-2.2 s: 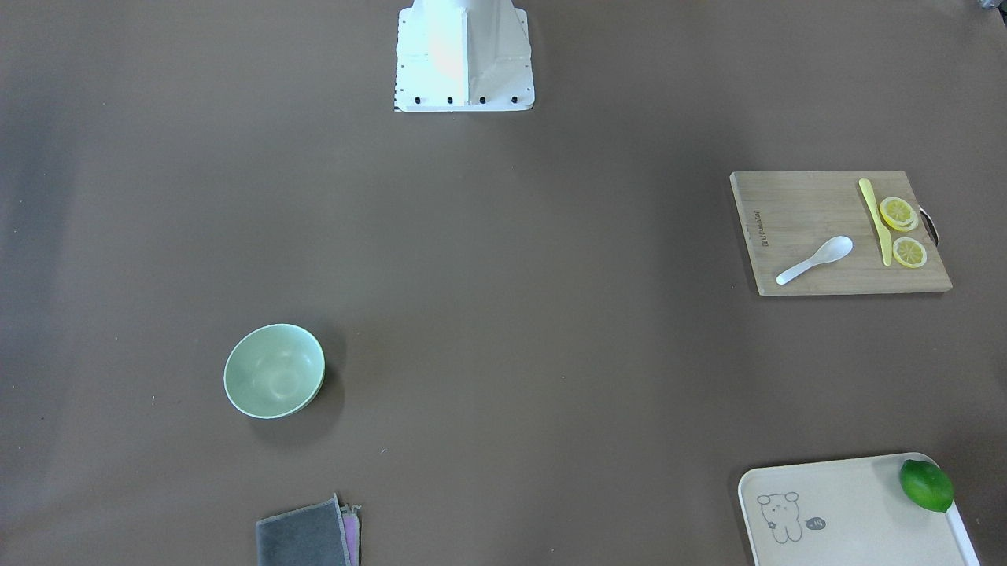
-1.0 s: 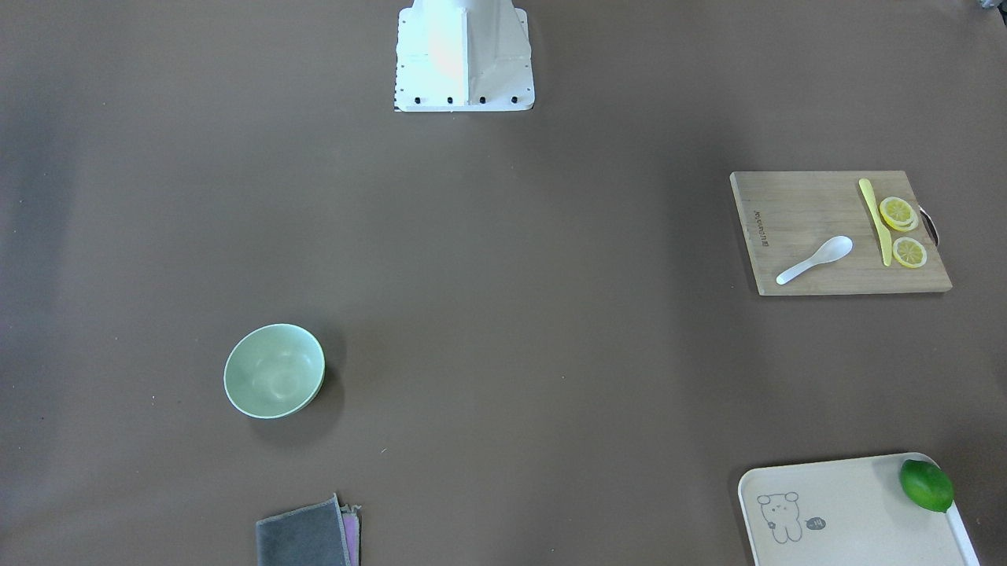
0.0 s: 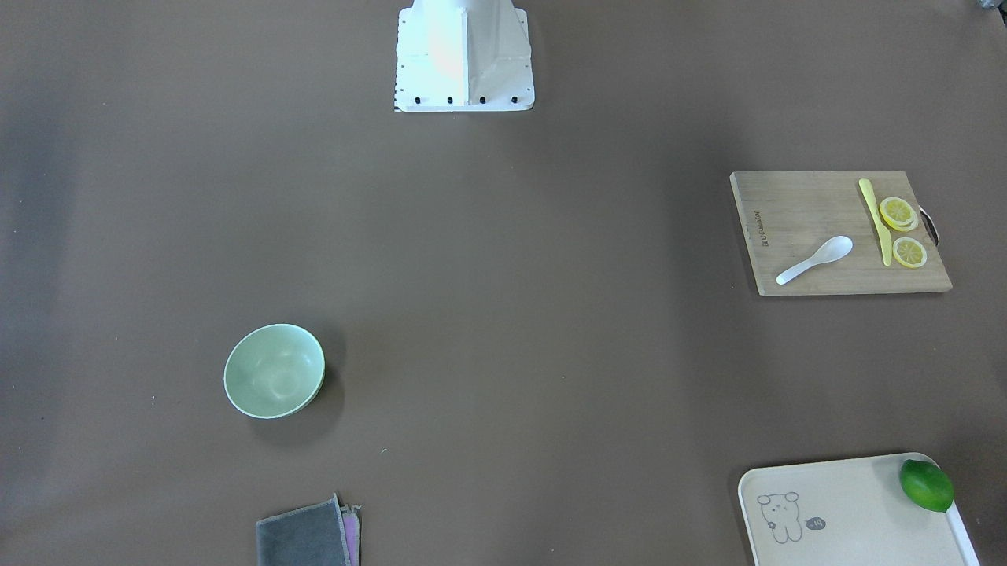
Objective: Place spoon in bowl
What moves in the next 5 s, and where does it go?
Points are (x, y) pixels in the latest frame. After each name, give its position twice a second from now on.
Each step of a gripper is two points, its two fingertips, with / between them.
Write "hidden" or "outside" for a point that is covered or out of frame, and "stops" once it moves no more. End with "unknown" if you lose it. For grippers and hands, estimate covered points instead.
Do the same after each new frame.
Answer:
light green bowl: (274, 371) (274, 371) (274, 371) (274, 371) (274, 371) (276, 370) (287, 364) (297, 359) (337, 339) (388, 311) (439, 282)
robot's left gripper: outside outside outside outside outside/(1000, 305) stops
robot's right gripper: outside outside outside (106, 325)/(37, 353) (226, 351)/(163, 369) (251, 361)/(190, 377) (248, 369)/(217, 377) (254, 374)/(250, 375) (341, 338)/(338, 339) (419, 289)/(416, 290) (436, 279)/(433, 279)

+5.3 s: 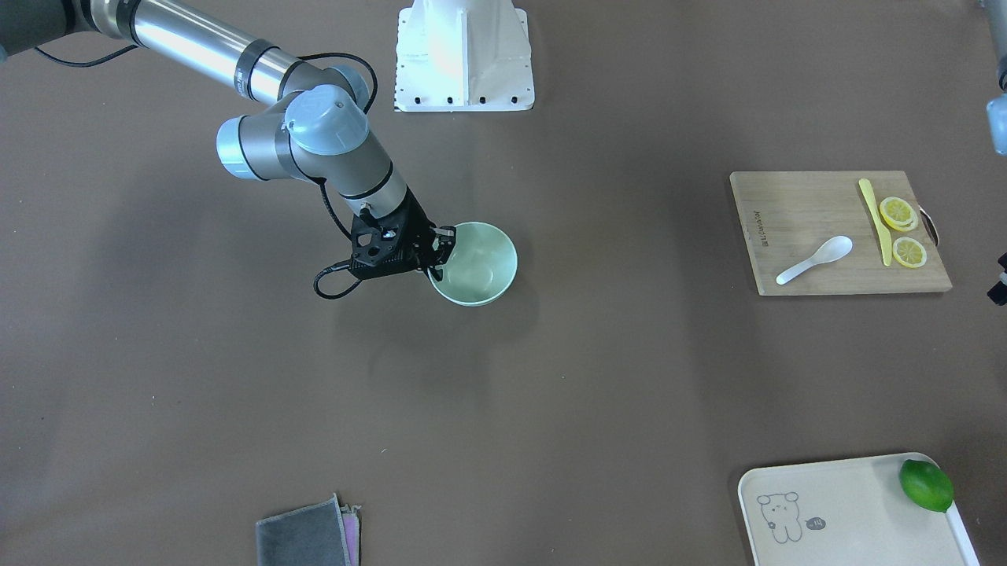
white spoon: (818, 258) (818, 258) (818, 258) (818, 258) (818, 258) (818, 258) (814, 257) (804, 254) (794, 252) (754, 253) (639, 264)
robot's left gripper: outside/(997, 302) outside/(977, 297) (913, 266)/(857, 243) (892, 274)/(835, 245) (861, 286)/(810, 256) (832, 280)/(785, 249) (815, 278)/(777, 253) (809, 284)/(778, 262) (793, 276)/(781, 268) (775, 269)/(771, 266) (684, 300)/(680, 297)
robot's right gripper: (444, 278)/(436, 280) (451, 283)/(403, 290) (358, 315)/(301, 324) (243, 337)/(184, 348) (217, 341)/(159, 351) (212, 343)/(153, 352) stops

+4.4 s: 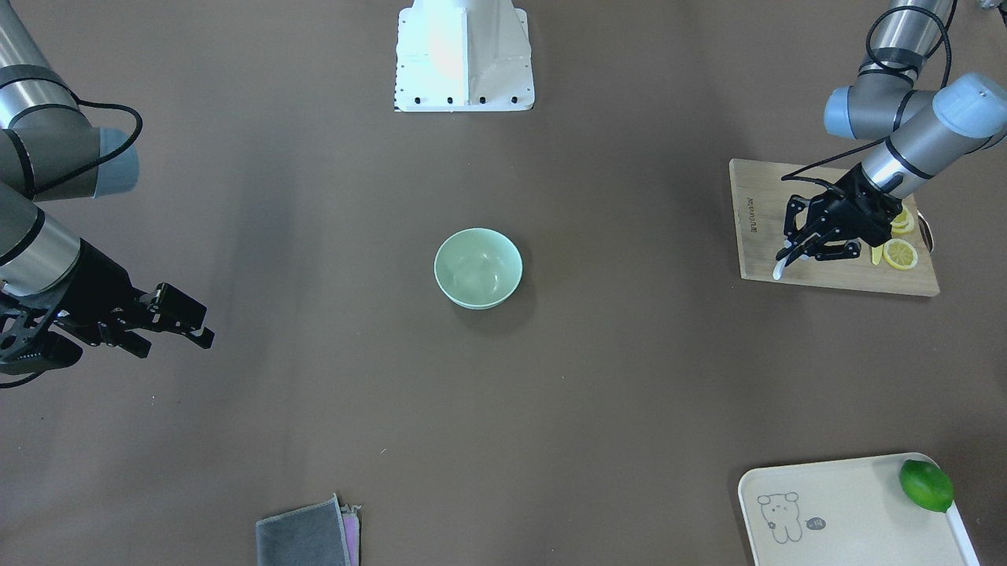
white spoon: (787, 250) (672, 261) (557, 271) (486, 282) (474, 289) stops
robot's left gripper: (782, 264)/(778, 261) (718, 294)/(714, 291) (564, 297)/(560, 295) (470, 293)/(466, 291) (462, 302)/(457, 301) (473, 303)/(468, 301) (516, 301)/(470, 286) (656, 312)/(594, 292) (889, 316)/(815, 295) outside/(952, 290) outside
robot's right gripper: (209, 343)/(150, 351) (209, 342)/(151, 351) (208, 342)/(150, 350) (207, 343)/(149, 351) (207, 342)/(149, 350) (207, 340)/(149, 348) (207, 340)/(149, 349) (146, 353)/(85, 362) (22, 353)/outside outside outside

